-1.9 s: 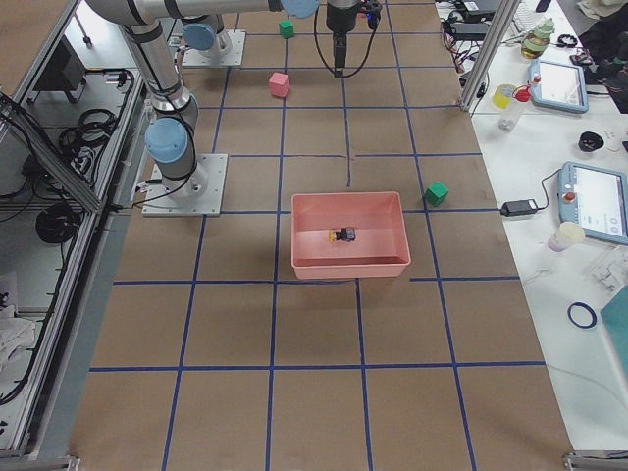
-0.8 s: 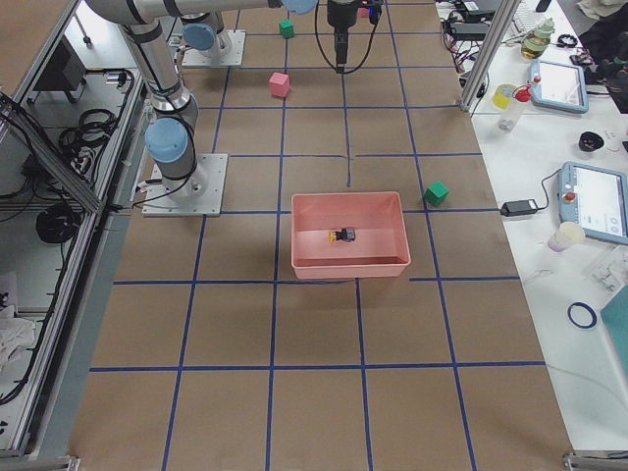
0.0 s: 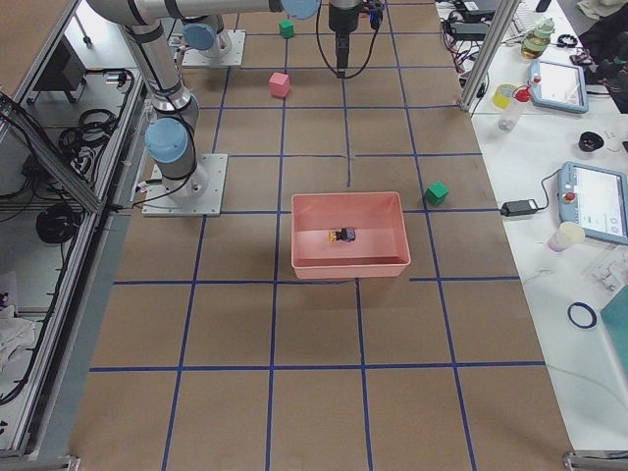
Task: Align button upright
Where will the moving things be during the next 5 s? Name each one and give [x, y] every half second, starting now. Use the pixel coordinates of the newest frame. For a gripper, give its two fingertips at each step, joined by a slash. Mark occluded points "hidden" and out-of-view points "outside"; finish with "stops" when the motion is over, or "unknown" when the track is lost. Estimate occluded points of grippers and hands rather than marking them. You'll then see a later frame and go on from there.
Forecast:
robot's right gripper: [341, 59]/[341, 78] [350, 82]/[347, 102] [359, 124]/[359, 147] [360, 170]/[361, 195] [353, 193]/[353, 217] [348, 207]/[346, 232] [346, 218]/[343, 242] [343, 224]/[339, 248] [339, 224]/[336, 248] [339, 227]/[335, 248] [339, 234]/[337, 243]

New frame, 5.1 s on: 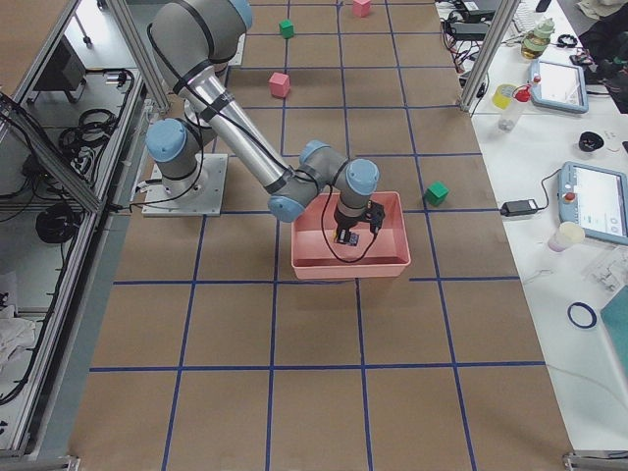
black push button with yellow cap: [346, 237] [353, 226] [359, 216] [363, 190] [365, 150] [367, 110] [363, 102] stops
robot's right gripper: [340, 234]/[338, 243] [348, 230]/[346, 239] [351, 217]/[349, 226] [360, 184]/[360, 193] [363, 132]/[364, 140] [359, 111]/[362, 117] [355, 103]/[358, 109] [357, 96]/[359, 102] stops

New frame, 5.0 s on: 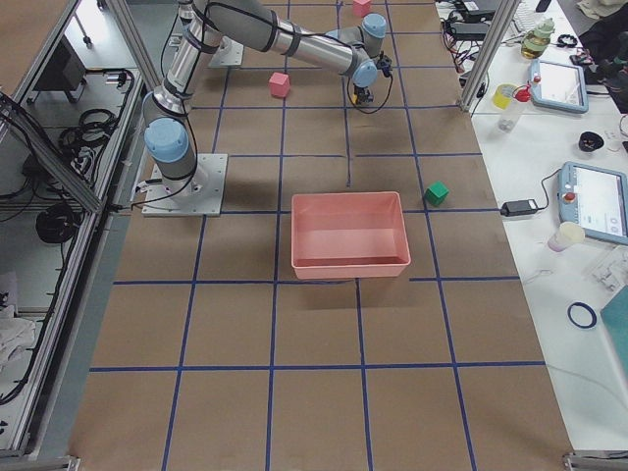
robot's left gripper: outside outside outside outside [351, 15]/[354, 26] [353, 55]/[358, 67] [350, 84]/[357, 95] [351, 93]/[358, 105] stops
robot's right gripper: [356, 98]/[358, 104] [355, 90]/[360, 105] [356, 81]/[362, 97] [360, 90]/[366, 107] [350, 95]/[357, 114] [344, 97]/[352, 118] [343, 90]/[349, 110] [338, 73]/[339, 96] [333, 65]/[333, 87] stops

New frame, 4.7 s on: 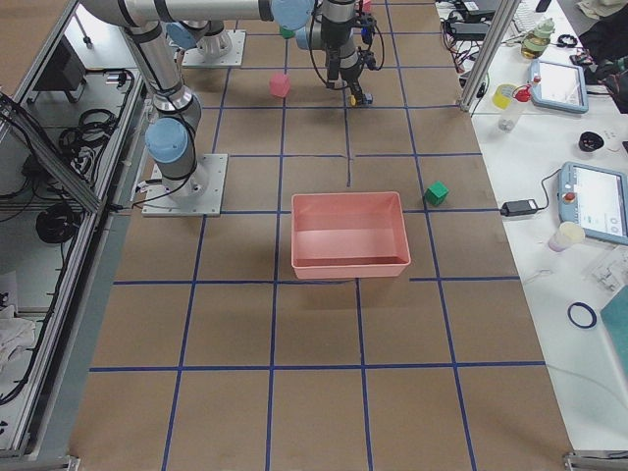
black push button with yellow cap: [362, 99] [362, 99] [362, 99] [362, 99] [362, 99] [362, 99] [362, 99] [363, 96] [364, 93] [364, 88] [361, 78]
robot's left gripper: [355, 93]/[360, 102] [356, 93]/[361, 102] [353, 94]/[358, 103] [356, 95]/[361, 104] [355, 94]/[359, 103] [355, 94]/[359, 103] [354, 95]/[359, 103] [355, 96]/[358, 102] [357, 93]/[359, 99] [358, 85]/[359, 91] [355, 74]/[357, 81]

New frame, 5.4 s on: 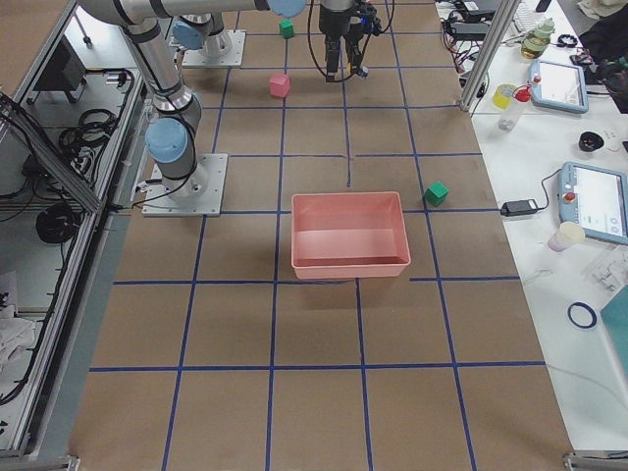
black push button with yellow cap: [358, 70] [350, 64] [344, 61] [344, 63] [344, 64] [344, 65] [342, 67] [340, 69] [338, 71] [336, 74] [335, 76]
robot's left gripper: [351, 67]/[353, 72] [342, 56]/[346, 61] [335, 54]/[340, 58] [337, 57]/[344, 60] [335, 59]/[344, 61] [336, 60]/[345, 61] [332, 63]/[341, 66] [333, 62]/[342, 64] [332, 65]/[341, 68] stops

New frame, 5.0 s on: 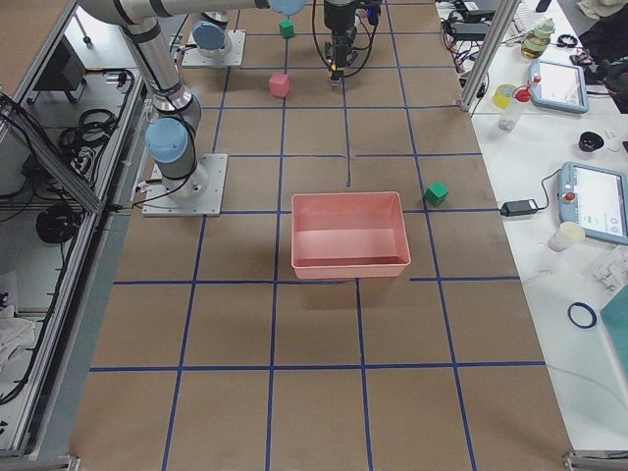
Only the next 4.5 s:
robot's left gripper: [330, 69]/[339, 72] [329, 71]/[338, 74] [328, 72]/[338, 74] [326, 68]/[341, 73] [329, 62]/[349, 66] [332, 45]/[352, 48] [331, 20]/[346, 26] outside/[337, 4] outside outside

